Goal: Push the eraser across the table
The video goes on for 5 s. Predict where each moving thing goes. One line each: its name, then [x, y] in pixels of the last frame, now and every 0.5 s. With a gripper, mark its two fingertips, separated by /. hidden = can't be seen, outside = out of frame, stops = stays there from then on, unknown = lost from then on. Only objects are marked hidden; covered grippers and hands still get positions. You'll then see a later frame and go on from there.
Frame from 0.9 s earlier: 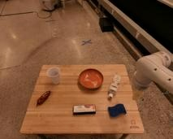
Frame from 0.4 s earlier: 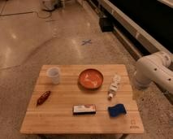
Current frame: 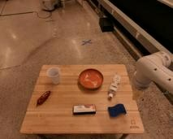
black eraser with white label: [84, 110] [84, 110] [84, 110] [84, 110] [84, 110] [84, 110] [84, 110] [84, 110] [84, 110] [82, 110] [77, 110]
robot's right gripper: [133, 98]/[128, 82] [133, 98]/[128, 82] [133, 98]/[128, 82] [131, 99]/[126, 83] [122, 104]/[117, 90] [113, 101]/[111, 97] [107, 103]/[107, 102] [103, 105]/[103, 104] [99, 108]/[98, 107] [94, 108]/[93, 107] [88, 106]/[88, 105]

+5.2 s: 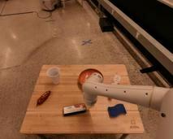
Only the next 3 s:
black eraser with white label: [75, 110] [69, 110] [64, 111] [58, 111] [52, 112] [47, 113] [42, 114]
robot's right gripper: [87, 106]/[86, 105] [81, 106]/[81, 106] [76, 108]/[76, 107] [71, 110]/[70, 109] [66, 110]/[65, 109] [60, 112]/[59, 111] [55, 114]/[54, 113]

